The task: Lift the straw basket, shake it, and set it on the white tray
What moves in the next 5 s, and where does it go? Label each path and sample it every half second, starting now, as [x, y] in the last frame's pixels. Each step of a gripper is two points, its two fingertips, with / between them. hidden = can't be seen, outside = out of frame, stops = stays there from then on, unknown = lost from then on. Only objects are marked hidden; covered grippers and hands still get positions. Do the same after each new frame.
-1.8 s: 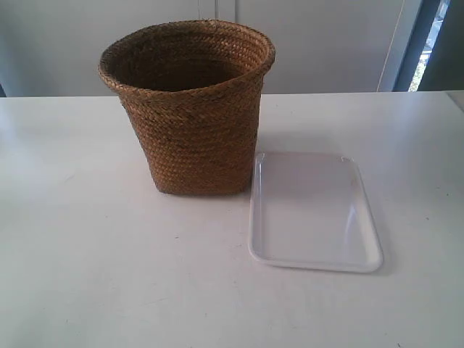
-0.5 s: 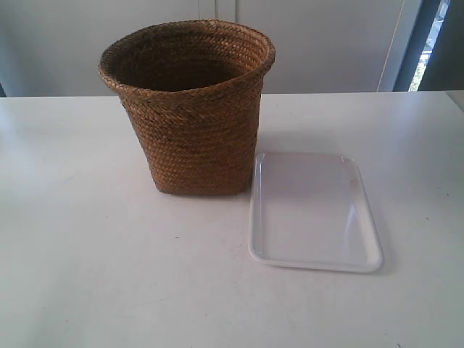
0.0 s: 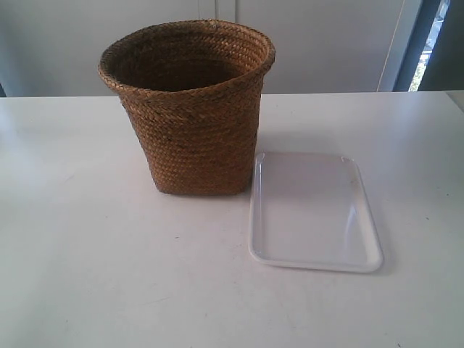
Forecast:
robot's left gripper: outside outside outside outside outside outside/[1, 8] [16, 11]/[18, 9] [70, 32]/[97, 15] [89, 49]/[118, 33] [103, 54]/[133, 40] [118, 74]/[147, 62]
robot's right gripper: outside outside outside outside outside outside outside outside/[333, 12] [256, 28]/[299, 35] [241, 51]/[287, 54] [233, 83]/[278, 87]

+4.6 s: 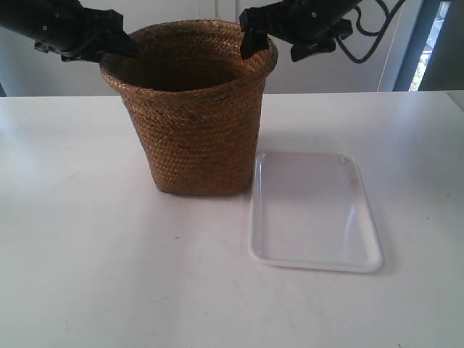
brown woven straw basket: [191, 106] [189, 102] [186, 99] [186, 84] [179, 83] [179, 92] [181, 103] [189, 104] [186, 113] [180, 125] [174, 136]
red cylinder: hidden hidden hidden hidden hidden hidden [197, 138] [204, 139] [202, 149] [198, 161] [194, 172]
robot's left gripper: [112, 59]/[141, 45] [118, 78]/[147, 66] [130, 73]/[140, 68] [123, 36]/[135, 32] [109, 28]/[122, 25] [105, 48]/[118, 45] [103, 67]/[116, 64] [106, 69]/[120, 64] [103, 67]/[116, 64] [105, 106]/[119, 103] [75, 105]/[89, 100]
robot's right gripper: [242, 56]/[288, 59] [233, 84]/[277, 88] [243, 74]/[261, 77] [252, 55]/[273, 56] [251, 58]/[274, 57] [254, 76]/[277, 76] [263, 89]/[286, 88] [268, 83]/[291, 76] [265, 89]/[288, 83] [266, 124]/[288, 119] [261, 141]/[284, 135]

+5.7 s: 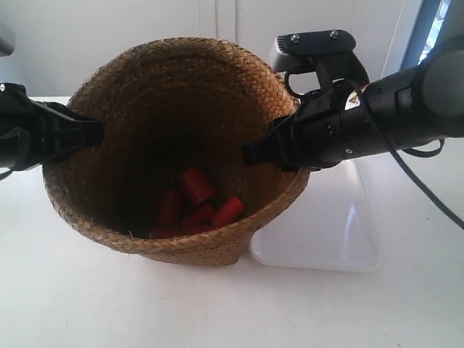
brown woven straw basket: [177, 151] [173, 112] [165, 77] [157, 42] [160, 132] [160, 140] [152, 135] [149, 143] [148, 137] [145, 107] [141, 129]
red cylinder: [196, 186] [220, 112] [205, 105] [191, 99] [201, 195] [201, 196] [194, 197] [192, 207] [193, 202] [185, 178] [173, 191]
red cylinder: [198, 220] [223, 168] [215, 147] [207, 126] [219, 218] [214, 227] [199, 228] [195, 236] [196, 230] [200, 198] [201, 203]
red cylinder: [228, 212] [251, 128] [238, 117] [225, 106] hidden hidden [222, 210] [223, 217] [225, 210] hidden hidden
red cylinder: [168, 208] [178, 113] [163, 110] [149, 107] [138, 209] [155, 211] [150, 211] [151, 221] [151, 217] [141, 196] [134, 203]
red cylinder: [168, 236] [167, 152] [165, 140] [162, 128] [162, 229] [170, 233] [162, 234] [160, 241] [162, 235] [158, 208] [158, 222]
robot's left gripper: [91, 121]/[105, 118] [77, 82]/[90, 79] [78, 102]/[92, 99] outside [77, 81]/[90, 78] [82, 97]/[96, 96] [55, 76]/[69, 74] [64, 99]/[78, 97] [71, 124]/[85, 124] [57, 105]/[71, 104] [45, 105]/[59, 104]
robot's right gripper: [256, 155]/[279, 149] [256, 115]/[280, 111] [249, 154]/[273, 148] [236, 40]/[265, 37] [234, 137]/[258, 131] [233, 155]/[257, 150] [227, 140]/[252, 133] [228, 151]/[252, 144] [227, 165]/[251, 158] [231, 143]/[255, 136] [228, 153]/[251, 145]

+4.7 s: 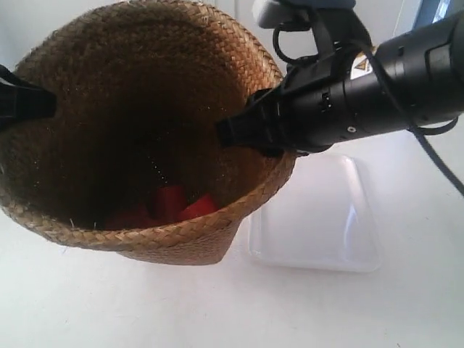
brown woven straw basket: [144, 132] [139, 127] [136, 142] [128, 123] [128, 131] [131, 116] [134, 117] [163, 127] [285, 108] [318, 110] [323, 120]
red cylinder: [169, 202] [175, 183] [174, 198] [186, 106] [172, 177] [179, 177] [155, 183] hidden hidden hidden hidden
red cylinder: [198, 215] [203, 195] [201, 210] [160, 133] [180, 200] [193, 196] [159, 196] hidden hidden hidden hidden
red cylinder: hidden hidden hidden [205, 111] [202, 185] [212, 185] [193, 183] hidden hidden hidden hidden
red cylinder: [128, 220] [138, 191] [137, 208] [144, 114] [122, 194] [126, 195] [124, 190] hidden hidden hidden hidden
red cylinder: [149, 231] [164, 217] [161, 231] [205, 155] [150, 216] hidden hidden hidden hidden hidden hidden
robot's left gripper: [42, 96]/[56, 94] [37, 96]/[52, 96] [39, 109]/[54, 109] [29, 91]/[44, 91] [21, 89]/[36, 88] [34, 109]/[49, 108] [24, 82]/[39, 81] [49, 93]/[64, 92] [216, 54]/[228, 47] [249, 96]/[261, 90] [243, 97]/[268, 87]
robot's right gripper: [228, 141]/[253, 134] [224, 143]/[247, 132] [216, 153]/[240, 145] [204, 141]/[229, 135] [203, 147]/[227, 139] [219, 157]/[244, 148] [225, 127]/[251, 119] [250, 141]/[274, 135] [371, 71]/[397, 66] [389, 115]/[413, 110] [389, 114]/[418, 107]

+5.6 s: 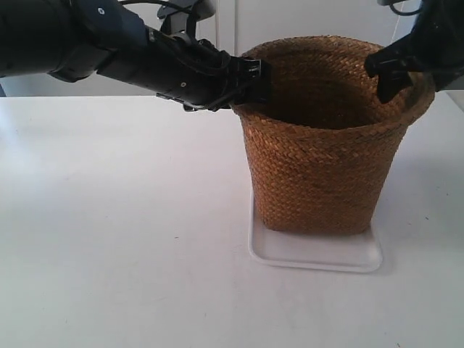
robot's left gripper: [237, 98]/[279, 84] [233, 104]/[280, 93] [221, 79]/[284, 63] [187, 18]/[260, 17] outside outside outside outside [92, 67]/[95, 68] outside outside
robot's right gripper: [381, 101]/[432, 89] outside outside outside outside outside outside outside outside outside outside

